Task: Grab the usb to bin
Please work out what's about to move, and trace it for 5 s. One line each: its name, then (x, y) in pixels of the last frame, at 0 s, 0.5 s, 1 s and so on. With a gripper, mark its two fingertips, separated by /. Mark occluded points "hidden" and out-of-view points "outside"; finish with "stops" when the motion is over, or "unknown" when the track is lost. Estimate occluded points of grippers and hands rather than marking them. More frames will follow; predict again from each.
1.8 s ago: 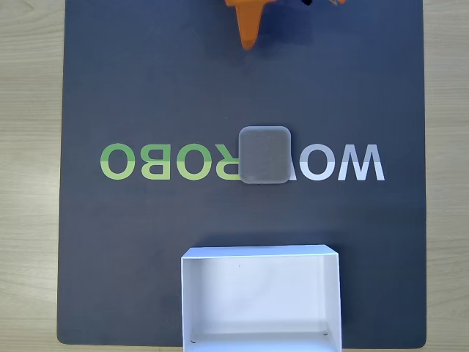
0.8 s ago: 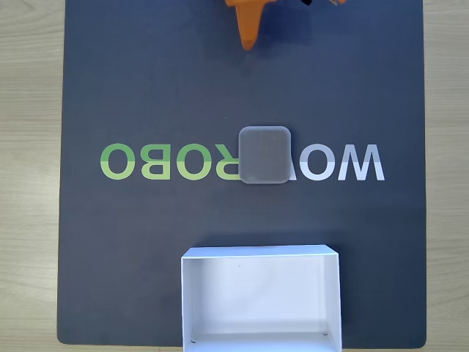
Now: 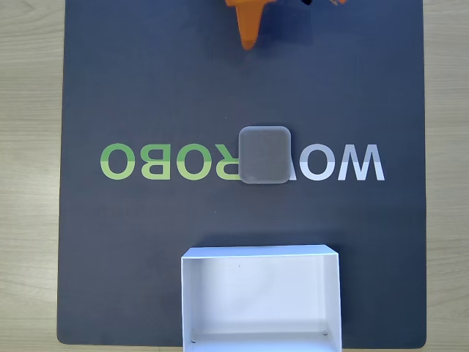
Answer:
grey square case: (265, 155) (265, 155) (265, 155) (265, 155) (265, 155) (265, 155) (265, 154) (266, 153) (279, 155) (290, 117) (303, 218)
gripper: (246, 49)/(246, 49) (248, 64)/(249, 64) (245, 107)/(245, 108) (248, 120)/(256, 178) (254, 125)/(256, 184) (277, 132)/(286, 188) (258, 131)/(259, 188) (259, 131)/(260, 173) (260, 140)/(261, 182) (280, 82)/(294, 118) (275, 161)/(293, 215)

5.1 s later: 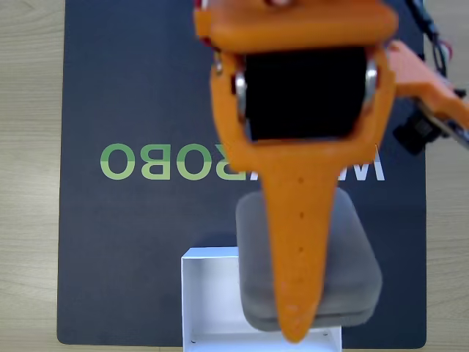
grey square case: (307, 260) (245, 311) (258, 313) (265, 312) (248, 301) stops
gripper: (277, 205)/(293, 269) (239, 285)/(237, 341) (238, 293)/(243, 344) (250, 289)/(264, 346) (256, 287)/outside (266, 238)/(273, 258) (252, 102)/(252, 104) (256, 58)/(256, 59) (233, 50)/(234, 51) (228, 50)/(228, 51) (228, 50)/(228, 51)

